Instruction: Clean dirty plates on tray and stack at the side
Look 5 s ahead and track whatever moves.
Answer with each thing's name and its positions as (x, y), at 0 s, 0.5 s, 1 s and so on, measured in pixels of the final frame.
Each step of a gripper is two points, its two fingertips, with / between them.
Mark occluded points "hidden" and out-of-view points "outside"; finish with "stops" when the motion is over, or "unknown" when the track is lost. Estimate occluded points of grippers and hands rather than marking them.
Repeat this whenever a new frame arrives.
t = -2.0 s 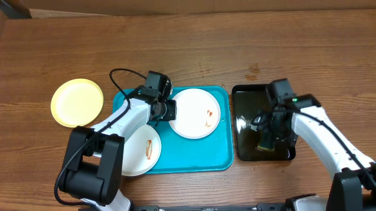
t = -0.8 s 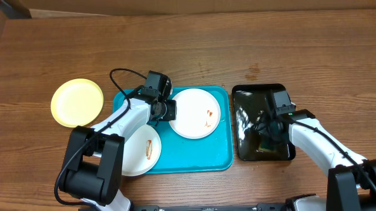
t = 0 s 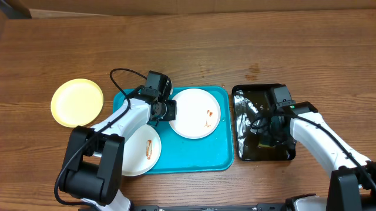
yellow-green sponge: (267, 139) (266, 140) (269, 140) (268, 141) (263, 142) (265, 130) (263, 140) (262, 143) (261, 142) (261, 141) (261, 139)
robot's right gripper: (258, 129)/(282, 140) (267, 143)/(268, 144) (252, 133)/(279, 140) (257, 133)/(274, 137) (264, 139)/(264, 139) (265, 126)/(265, 126) (259, 139)/(267, 142) (252, 145)/(264, 148) (251, 131)/(266, 136) (258, 146)/(264, 148) (252, 137)/(269, 143)

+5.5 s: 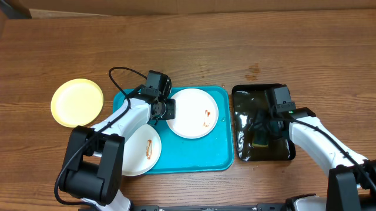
white plate with sauce spots: (192, 113) (192, 113) (192, 113) (192, 113) (192, 113) (193, 114) (196, 114) (199, 115) (201, 117) stops
white plate with sauce streak: (136, 150) (136, 150) (136, 150) (136, 150) (136, 150) (136, 150) (136, 150) (138, 148) (141, 147) stops
yellow-green sponge: (261, 137) (260, 138) (260, 138) (261, 139) (264, 135) (265, 132) (267, 132) (268, 133) (268, 135) (267, 133) (266, 126)
robot's left gripper: (167, 112)/(169, 112) (167, 112)/(169, 112) (167, 112)/(169, 112) (166, 112)/(169, 112) (164, 111)/(172, 111) (168, 116)/(168, 116) (172, 114)/(172, 114) (171, 119)/(183, 117) (178, 115)/(178, 115) stops
robot's right gripper: (255, 121)/(267, 125) (253, 122)/(270, 127) (258, 124)/(263, 126) (257, 133)/(266, 136) (264, 129)/(264, 129) (264, 125)/(264, 125) (267, 125)/(267, 125) (268, 127)/(268, 127) (268, 127)/(268, 127) (265, 127)/(265, 127) (264, 119)/(264, 119)

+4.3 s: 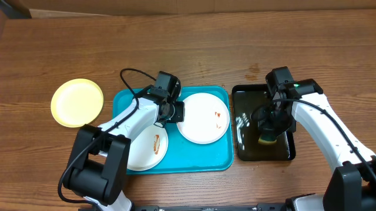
yellow-green sponge: (268, 135) (267, 129) (249, 108) (212, 99) (202, 102) (205, 98) (206, 98) (207, 99) (212, 107) (217, 116) (215, 123)
robot's right gripper: (267, 129)/(267, 129) (265, 123)/(265, 123) (255, 111)/(255, 111) (213, 99)/(213, 99) (207, 103)/(207, 103) (212, 102)/(212, 102) (210, 100)/(210, 100) (208, 98)/(209, 98) (215, 108)/(215, 108) (218, 116)/(218, 116) (215, 121)/(215, 121)

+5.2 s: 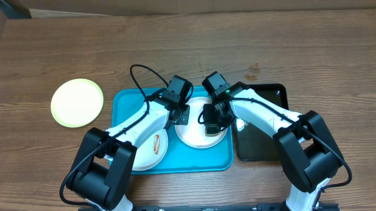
white plate with sauce spots: (201, 122) (202, 121) (203, 120) (203, 120) (203, 120) (203, 120) (203, 120) (203, 120) (203, 120) (201, 117) (197, 113)
yellow-green sponge: (212, 127) (221, 126) (240, 121) (253, 128) (255, 133) (256, 135) stops
robot's left gripper: (176, 115)/(176, 115) (177, 115)/(177, 115) (177, 115)/(177, 115) (177, 115)/(177, 115) (177, 115)/(177, 115) (177, 115)/(177, 115) (177, 115)/(177, 115) (177, 114)/(177, 114) (175, 113)/(180, 113) (177, 110)/(177, 110) (170, 107)/(170, 107)
robot's right gripper: (210, 124)/(210, 124) (208, 111)/(208, 111) (241, 117)/(241, 117) (254, 125)/(256, 125) (246, 132)/(264, 135) (244, 132)/(269, 136) (244, 137)/(267, 141) (250, 139)/(258, 140) (252, 141)/(259, 142) (248, 139)/(263, 142) (248, 138)/(266, 141)

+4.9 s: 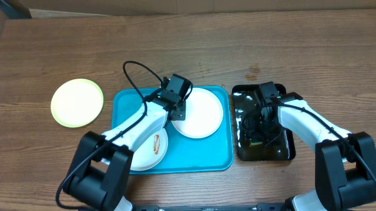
yellow-green sponge: (256, 137) (257, 137) (259, 138) (259, 138) (258, 135) (257, 131) (259, 133) (260, 135) (260, 131) (257, 130) (232, 109)
robot's right gripper: (247, 138)/(265, 141) (254, 139)/(262, 141) (248, 133)/(271, 136) (252, 134)/(267, 136) (260, 133)/(261, 133) (259, 128)/(259, 128) (250, 129)/(265, 131) (255, 130)/(255, 130) (259, 126)/(260, 127) (260, 126)/(260, 126) (232, 102)/(232, 102)

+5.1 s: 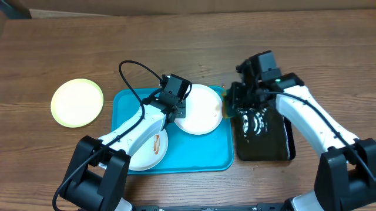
yellow-green sponge: (227, 104) (218, 110) (209, 115) (209, 114) (209, 110) (207, 108) (203, 105) (202, 104) (218, 111) (263, 123) (266, 135)
robot's right gripper: (224, 100)/(224, 100) (202, 109)/(202, 109) (206, 107)/(207, 107) (209, 105)/(209, 105) (210, 98)/(210, 98) (214, 91)/(214, 91) (208, 101)/(209, 101) (203, 101)/(203, 101) (212, 104)/(212, 104) (268, 113)/(268, 113) (260, 124)/(276, 130)

